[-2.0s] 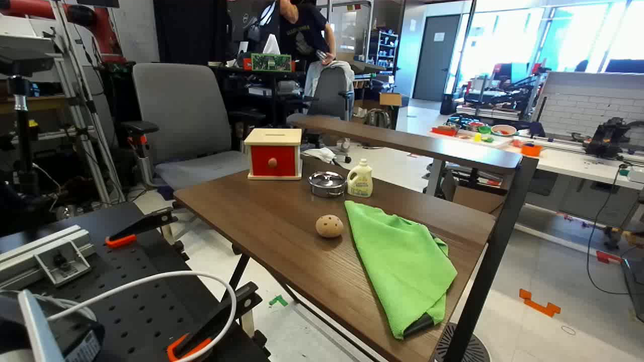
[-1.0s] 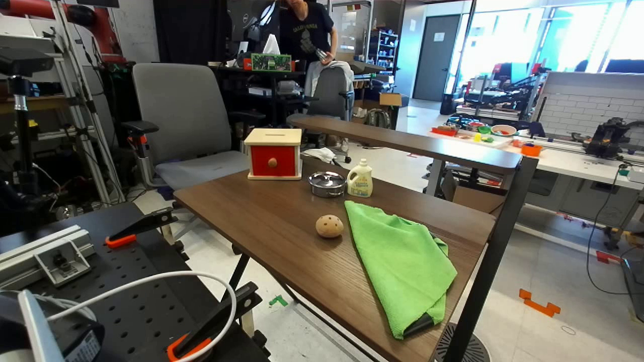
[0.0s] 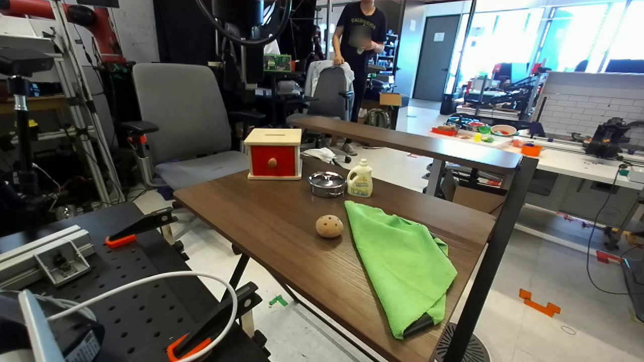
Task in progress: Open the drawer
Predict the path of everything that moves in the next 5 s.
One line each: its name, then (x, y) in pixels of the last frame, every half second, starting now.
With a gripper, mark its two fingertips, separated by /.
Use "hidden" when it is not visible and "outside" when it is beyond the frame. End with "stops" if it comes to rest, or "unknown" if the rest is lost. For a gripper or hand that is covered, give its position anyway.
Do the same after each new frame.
gripper: (248, 101)/(232, 84) (249, 101)/(233, 83) (242, 108)/(220, 92) (255, 129)/(218, 119) (287, 156)/(244, 157) (301, 151)/(267, 162) (309, 143)/(279, 151) (304, 150)/(275, 155) (281, 160)/(251, 163) stops

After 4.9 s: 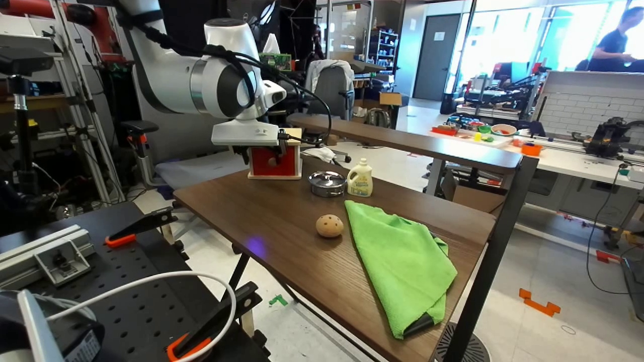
gripper: (277, 162)/(249, 163) (280, 163)/(249, 163) (285, 167)/(253, 166) (291, 165)/(260, 164) (281, 171)/(261, 170) (276, 172)/(271, 172) (275, 174)/(272, 174) (270, 185)/(266, 185) (275, 190)/(261, 190) (293, 167)/(261, 169) (292, 161)/(258, 163)

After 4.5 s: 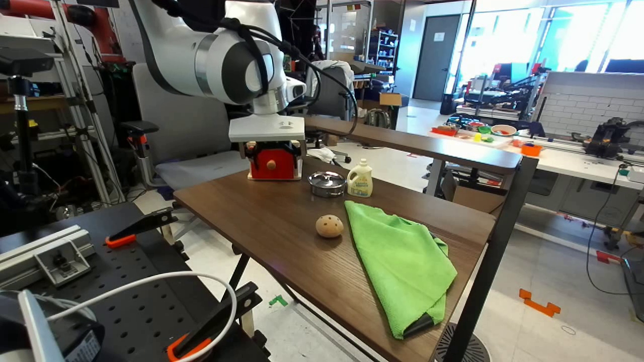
red drawer with wooden knob: (273, 161) (273, 161) (273, 161) (273, 161) (273, 161) (272, 161) (271, 164) (270, 167) (269, 171) stops
gripper: (294, 167)/(260, 168) (292, 160)/(258, 163) (293, 162)/(260, 164) (284, 168)/(264, 168) (282, 169)/(265, 169) (277, 170)/(268, 170) (277, 172)/(268, 172) (275, 177)/(265, 177) (272, 185)/(262, 185) (271, 191)/(261, 191) (275, 190)/(258, 190)

